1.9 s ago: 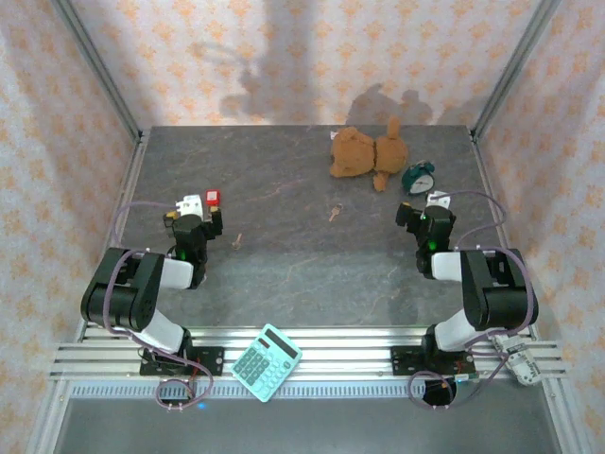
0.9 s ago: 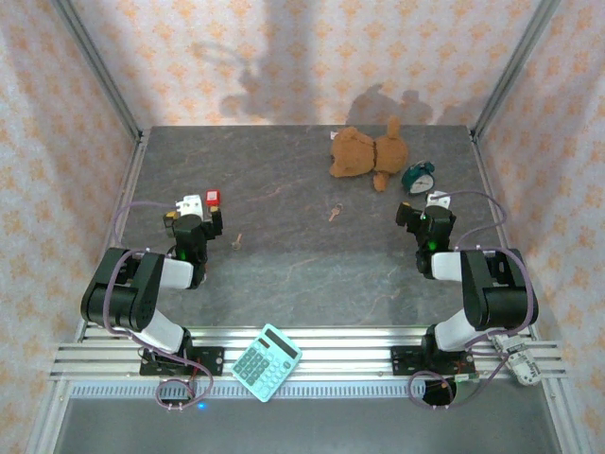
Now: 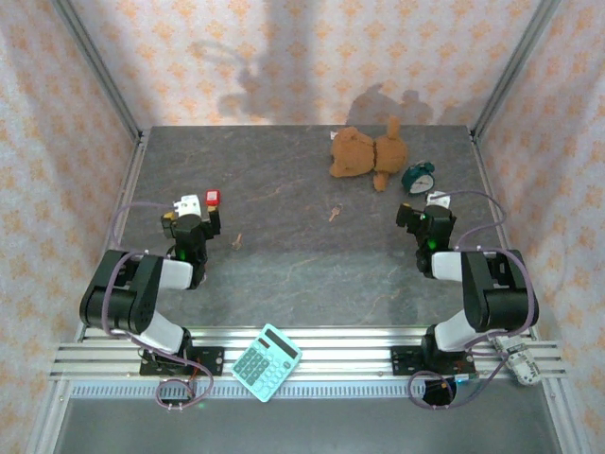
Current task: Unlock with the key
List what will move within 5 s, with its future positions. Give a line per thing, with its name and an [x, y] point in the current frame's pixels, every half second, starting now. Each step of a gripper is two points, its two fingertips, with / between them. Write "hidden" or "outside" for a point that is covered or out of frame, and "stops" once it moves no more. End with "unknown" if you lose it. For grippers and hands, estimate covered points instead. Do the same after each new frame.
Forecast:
small metal key: [237, 242] [237, 242] [237, 242] hidden hidden hidden [268, 239] [268, 239] [268, 241] [282, 245] [326, 259]
robot's left gripper: [174, 213]/[207, 208] [129, 184]/[164, 161] [163, 253]/[184, 235] [202, 244]/[221, 233] [224, 242]/[241, 234] [251, 245]/[267, 240] [263, 230]/[282, 225] [193, 247]/[217, 233] [192, 253]/[216, 239] [192, 253]/[215, 239] [205, 253]/[227, 240]
robot's right gripper: [408, 206]/[440, 214] [423, 142]/[453, 161] [377, 197]/[402, 212] [346, 216]/[372, 222] [347, 217]/[373, 222] [349, 219]/[375, 225] [340, 224]/[364, 228] [275, 236]/[287, 233] [272, 237]/[277, 235] [285, 235]/[285, 235] [332, 253]/[332, 253]

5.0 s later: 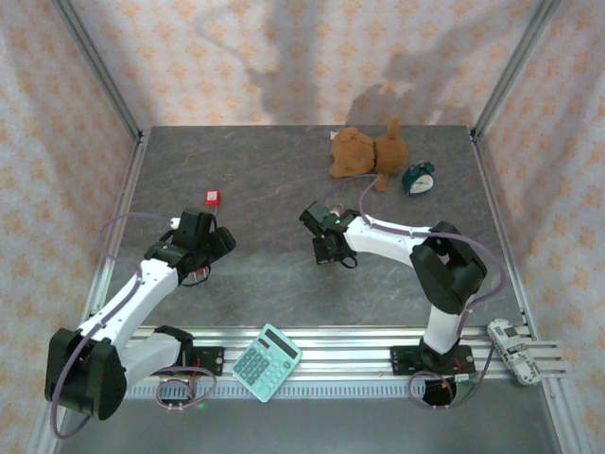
red padlock: [198, 268] [198, 268] [198, 268] [199, 267] [213, 261] [273, 240] [280, 241] stops
robot's left gripper: [205, 253]/[226, 240] [205, 254]/[226, 241] [190, 267]/[213, 254] [190, 274]/[207, 262] [206, 264]/[218, 258] [273, 237]/[285, 234] [271, 244]/[288, 241] [252, 239]/[276, 235] [234, 255]/[258, 248] [227, 256]/[251, 247] [249, 238]/[273, 237]
robot's right gripper: [332, 252]/[332, 252] [332, 253]/[338, 252] [325, 245]/[344, 242] [325, 242]/[345, 239] [328, 238]/[348, 235] [345, 243]/[364, 242] [333, 255]/[350, 254] [333, 254]/[344, 253] [324, 249]/[338, 248] [332, 252]/[334, 252] [332, 236]/[332, 236]

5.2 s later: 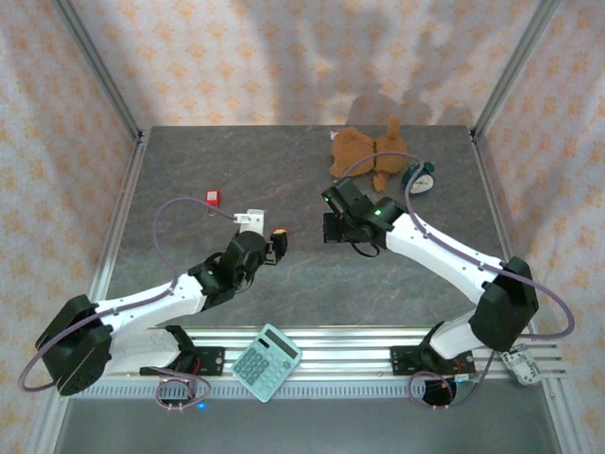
robot's left gripper: [259, 229]/[281, 231] [286, 227]/[305, 241] [312, 239]/[326, 256] [319, 238]/[330, 252] [321, 237]/[330, 248] [323, 238]/[330, 247] [324, 238]/[329, 244] [326, 239]/[329, 243] [326, 241]/[330, 245] [327, 244]/[327, 244] [324, 244]/[324, 244]

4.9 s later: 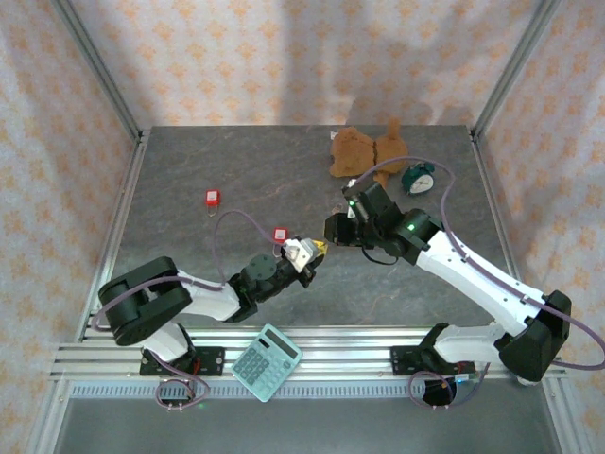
small metal key: [326, 245] [321, 243] [317, 242] [318, 241] [321, 241] [323, 241] [327, 242] [340, 228] [352, 220] stops
robot's left gripper: [326, 245]/[326, 246] [313, 235]/[313, 235] [312, 246]/[312, 246] [322, 242]/[322, 242] [323, 247]/[323, 247] [325, 249]/[325, 249] [324, 249]/[327, 251] [282, 218]/[304, 228] [219, 212]/[254, 203] [243, 221]/[273, 218] [267, 233]/[291, 238]
robot's right gripper: [328, 229]/[336, 229] [347, 218]/[364, 221] [324, 230]/[338, 227] [319, 232]/[328, 228] [320, 232]/[324, 230] [320, 231]/[323, 229] [324, 231]/[324, 231] [342, 215]/[343, 215] [361, 206]/[362, 206] stops

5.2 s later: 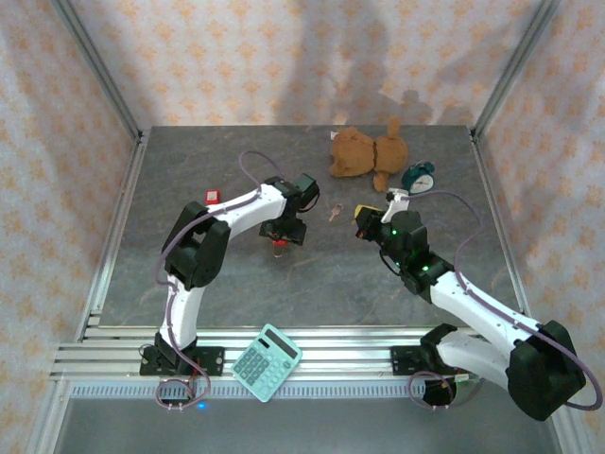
small metal key: [356, 219] [356, 220] [356, 220] [356, 220] [356, 220] [355, 220] [355, 220] [353, 219] [348, 218] [341, 217] [334, 220]
red padlock: [280, 241] [280, 241] [278, 241] [274, 241] [274, 241] [273, 240] [273, 240] [272, 236] [284, 235] [306, 238] hidden
robot's left gripper: [270, 235]/[292, 241] [267, 235]/[286, 239] [270, 240]/[286, 242] [267, 239]/[282, 241] [270, 239]/[280, 241] [266, 237]/[281, 241] [267, 236]/[280, 239] [265, 234]/[275, 237] [281, 228]/[292, 232] [305, 226]/[316, 233] [310, 229]/[320, 236]
robot's right gripper: [361, 208]/[361, 208] [361, 209]/[362, 209] [361, 209]/[362, 209] [361, 209]/[362, 209] [361, 210]/[361, 210] [361, 208]/[362, 208] [360, 206]/[360, 206] [357, 208]/[358, 208] [351, 207]/[352, 207] [344, 203]/[344, 203] [335, 206]/[336, 206]

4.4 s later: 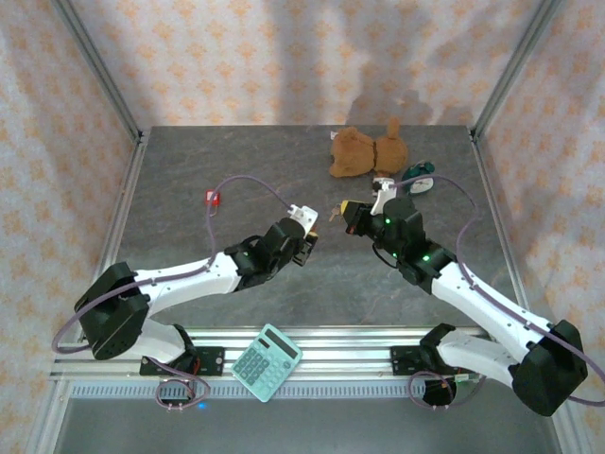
small metal key: [342, 217] [335, 219] [330, 221] [327, 222] [324, 222] hidden hidden hidden hidden hidden hidden
robot's left gripper: [301, 227]/[311, 233] [310, 228]/[320, 236] [313, 231]/[322, 239] [313, 231]/[322, 239] [310, 233]/[319, 240] [308, 235]/[317, 242] [304, 237]/[313, 244] [303, 237]/[312, 244] [302, 237]/[312, 243] [306, 232]/[315, 239] [307, 231]/[317, 238]
robot's right gripper: [346, 204]/[347, 204] [335, 206]/[336, 206] [331, 209]/[332, 209] [329, 209]/[330, 209] [325, 210]/[325, 210] [319, 213]/[320, 213] [312, 216]/[312, 216] [311, 218]/[312, 218] [310, 219]/[311, 219] stops

